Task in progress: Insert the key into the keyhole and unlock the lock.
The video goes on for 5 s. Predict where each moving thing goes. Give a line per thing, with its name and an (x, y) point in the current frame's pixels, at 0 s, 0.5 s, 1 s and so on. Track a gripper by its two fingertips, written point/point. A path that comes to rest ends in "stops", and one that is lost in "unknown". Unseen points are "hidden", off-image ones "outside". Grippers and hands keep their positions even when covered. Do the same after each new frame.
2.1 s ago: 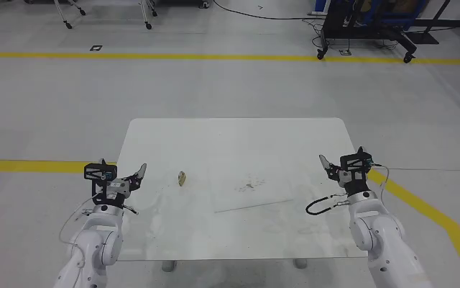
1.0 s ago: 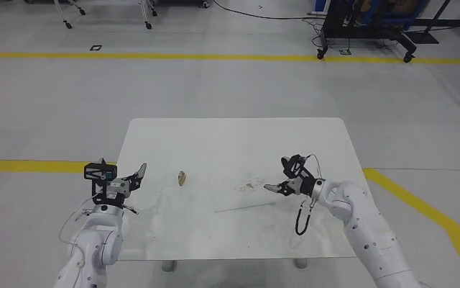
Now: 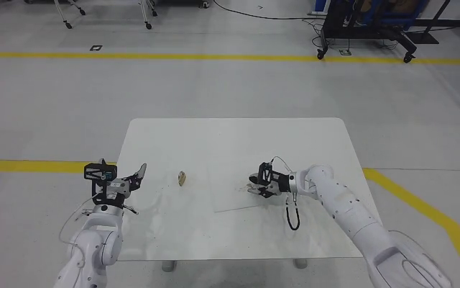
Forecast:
small silver key: (249, 186) (250, 175) (252, 166) (253, 163) (239, 164) (228, 168) (215, 170) (211, 170) stops
robot's left gripper: (103, 161)/(149, 166) (103, 161)/(149, 166) (103, 161)/(149, 166) (105, 161)/(150, 166) (163, 157)/(185, 164) (189, 170)/(184, 165) (203, 172)/(205, 173) (205, 173)/(209, 174) stops
robot's right gripper: (248, 193)/(250, 179) (245, 183)/(246, 182) (255, 162)/(255, 162) (254, 163)/(254, 163) (243, 158)/(243, 158) (230, 162)/(230, 161) (217, 164)/(217, 163) (212, 164)/(212, 164) stops

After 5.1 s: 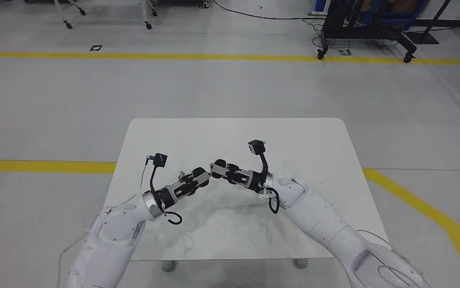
small silver key: (211, 171) (210, 170) (210, 169) (209, 168) (212, 179) (215, 190) (216, 194) (216, 197) (221, 192) (230, 183) (239, 173)
robot's left gripper: (208, 173)/(210, 174) (210, 175)/(212, 175) (210, 174)/(210, 174) (209, 173)/(209, 173) (205, 170)/(205, 170) (212, 196)/(212, 196) (215, 200)/(215, 200) (215, 200)/(215, 200) (213, 195)/(213, 195) (200, 180)/(203, 184) (178, 163)/(186, 172)
robot's right gripper: (211, 167)/(211, 167) (209, 167)/(209, 167) (210, 169)/(210, 169) (216, 170)/(213, 164) (219, 173)/(216, 164) (225, 195)/(223, 179) (217, 192)/(217, 190) (215, 196)/(215, 196) (217, 199)/(217, 199) (231, 178)/(231, 178) (246, 165)/(246, 165)

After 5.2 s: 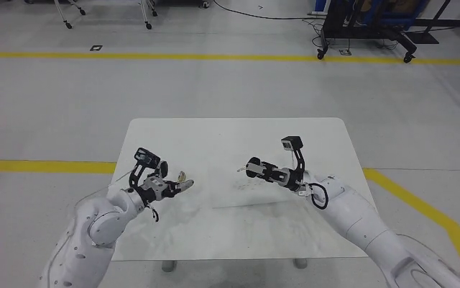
small silver key: (242, 169) (242, 169) (242, 169) (242, 169) (239, 168) (237, 168) (233, 165) (225, 154) (222, 144) (215, 142) (210, 142)
brass padlock: (182, 179) (182, 179) (182, 179) (185, 178) (193, 171) (201, 164) (207, 159) (208, 156) (209, 152) (204, 154) (201, 154)
robot's left gripper: (167, 165)/(194, 184) (178, 170)/(192, 179) (179, 172)/(189, 178) (184, 175)/(185, 176) (183, 166)/(184, 166) (197, 163)/(197, 164) (204, 156)/(204, 156) (208, 152)/(208, 152) (206, 150)/(205, 150) (208, 149)/(207, 148) (204, 145)/(204, 145)
robot's right gripper: (246, 165)/(246, 165) (246, 165)/(246, 165) (246, 165)/(246, 165) (246, 165)/(246, 165) (246, 165)/(246, 165) (246, 165)/(246, 165) (238, 163)/(238, 163) (231, 148)/(231, 148) (225, 144)/(225, 144) (227, 134)/(227, 134) (213, 138)/(213, 138)

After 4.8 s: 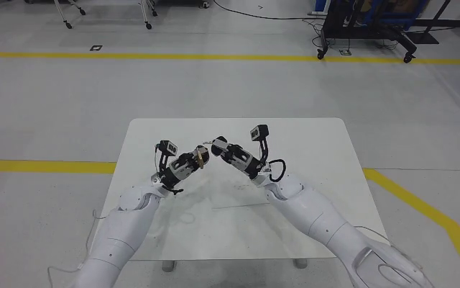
small silver key: (209, 143) (212, 141) (215, 140) (217, 140) (220, 140) (220, 141) (219, 143) stops
brass padlock: (201, 157) (201, 150) (201, 144) (202, 140) (205, 139) stops
robot's left gripper: (207, 148)/(207, 148) (200, 140)/(200, 140) (201, 135)/(201, 135) (203, 136)/(203, 136) (207, 133)/(207, 133) (205, 130)/(205, 130) (206, 130)/(205, 130) (206, 130)/(206, 129) (206, 129)/(206, 129) (207, 130)/(207, 130) (210, 131)/(210, 131)
robot's right gripper: (213, 140)/(213, 141) (223, 129)/(223, 129) (220, 137)/(220, 137) (221, 139)/(221, 139) (226, 140)/(226, 140) (223, 143)/(223, 143) stops

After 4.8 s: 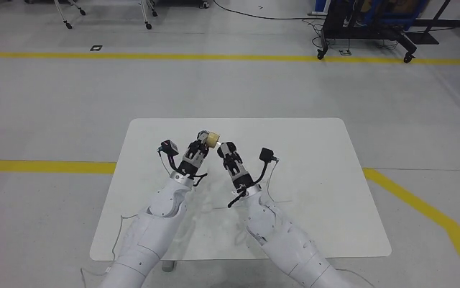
small silver key: (219, 144) (215, 144) (210, 143) (213, 146) (214, 148) (216, 151) (218, 156) (226, 173) (239, 183) stops
brass padlock: (210, 139) (206, 139) (202, 138) (204, 140) (207, 142) (209, 145) (213, 149) (224, 163) (236, 176) stops
robot's left gripper: (209, 131)/(209, 131) (211, 131)/(211, 131) (198, 128)/(198, 127) (204, 130)/(203, 130) (208, 133)/(207, 133) (211, 137)/(211, 137) (210, 135)/(210, 135) (231, 154)/(231, 154) (235, 167)/(236, 166) (215, 160)/(229, 154) (194, 122)/(222, 141)
robot's right gripper: (222, 143)/(222, 143) (220, 142)/(221, 142) (218, 143)/(221, 153) (224, 141)/(217, 156) (219, 147)/(217, 151) (215, 152)/(215, 152) (222, 148)/(216, 156) (285, 137)/(260, 152) (285, 137)/(260, 152) (284, 137)/(262, 148) (333, 130)/(310, 129)

